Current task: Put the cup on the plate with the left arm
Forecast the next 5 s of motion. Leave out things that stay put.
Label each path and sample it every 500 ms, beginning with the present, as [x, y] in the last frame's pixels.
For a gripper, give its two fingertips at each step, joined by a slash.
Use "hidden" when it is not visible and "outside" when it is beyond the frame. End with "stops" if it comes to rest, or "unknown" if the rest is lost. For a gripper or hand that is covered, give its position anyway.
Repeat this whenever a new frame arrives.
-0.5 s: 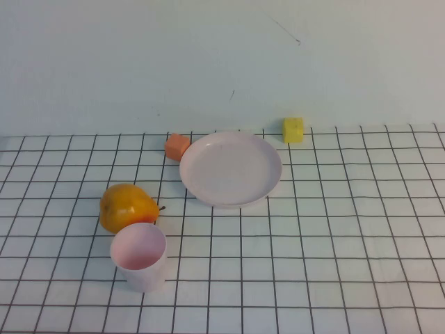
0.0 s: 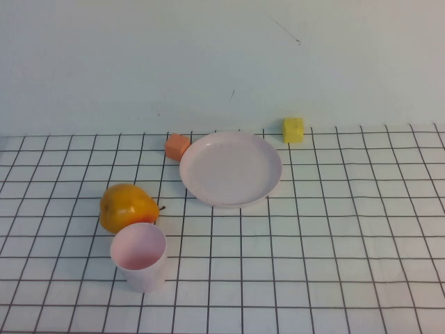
pink cup: [139, 257] [139, 257] [139, 257] [139, 257] [139, 257] [139, 257] [139, 257] [144, 247] [169, 197] [199, 127] [225, 157]
black robot gripper: outside outside outside outside outside [53, 283]/[55, 300] [125, 219]/[120, 234] [150, 212]/[140, 235] [165, 174]/[153, 197] [192, 106]/[180, 130] [234, 143]/[209, 151]

